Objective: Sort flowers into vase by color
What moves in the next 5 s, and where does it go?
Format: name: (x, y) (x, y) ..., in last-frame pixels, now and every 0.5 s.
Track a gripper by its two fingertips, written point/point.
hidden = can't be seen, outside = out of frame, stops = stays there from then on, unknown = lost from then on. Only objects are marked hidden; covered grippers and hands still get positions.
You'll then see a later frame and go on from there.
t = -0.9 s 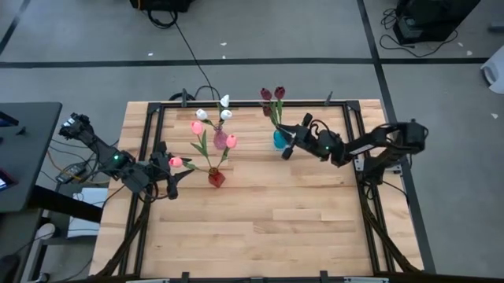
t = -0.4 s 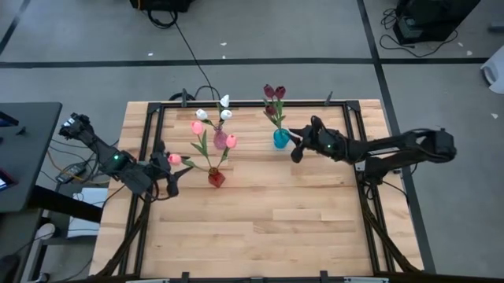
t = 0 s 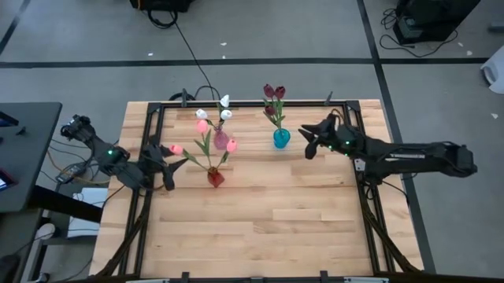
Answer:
robot's left gripper: (185, 150)/(188, 158) (186, 154)/(189, 163) (186, 155)/(189, 167) (192, 174)/(190, 188) (192, 182)/(187, 196) (188, 179)/(183, 193) (193, 172)/(191, 184) (196, 156)/(197, 167) (198, 163)/(197, 174) (198, 161)/(197, 172) (193, 152)/(193, 165)
robot's right gripper: (298, 130)/(300, 126) (309, 128)/(312, 124) (314, 126)/(317, 121) (313, 130)/(315, 125) (312, 132)/(314, 127) (312, 134)/(314, 128) (314, 131)/(316, 126) (314, 132)/(315, 126) (316, 131)/(319, 126) (315, 134)/(317, 130) (315, 134)/(317, 130)

